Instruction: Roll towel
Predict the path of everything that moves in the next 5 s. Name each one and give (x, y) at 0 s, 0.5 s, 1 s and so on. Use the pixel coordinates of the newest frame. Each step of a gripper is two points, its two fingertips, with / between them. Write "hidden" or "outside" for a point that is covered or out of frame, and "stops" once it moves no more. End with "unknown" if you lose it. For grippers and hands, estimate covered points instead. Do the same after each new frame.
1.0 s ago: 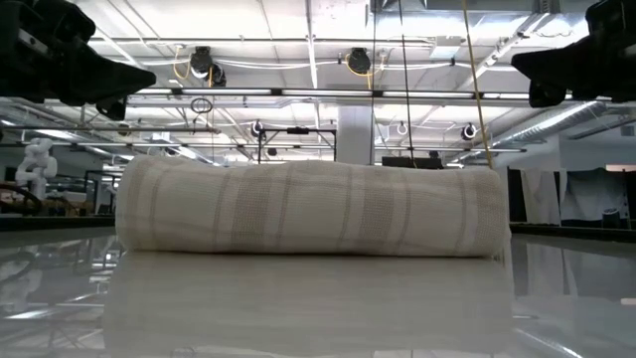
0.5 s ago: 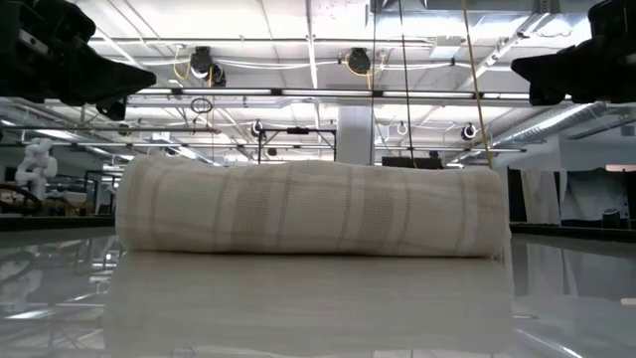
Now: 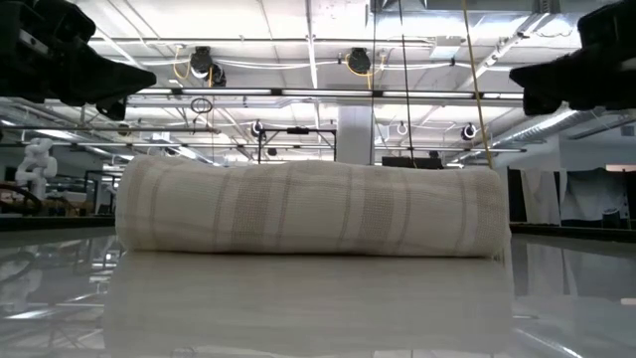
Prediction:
robot's right gripper: (512, 71)/(512, 71) (507, 89)/(507, 89) stops

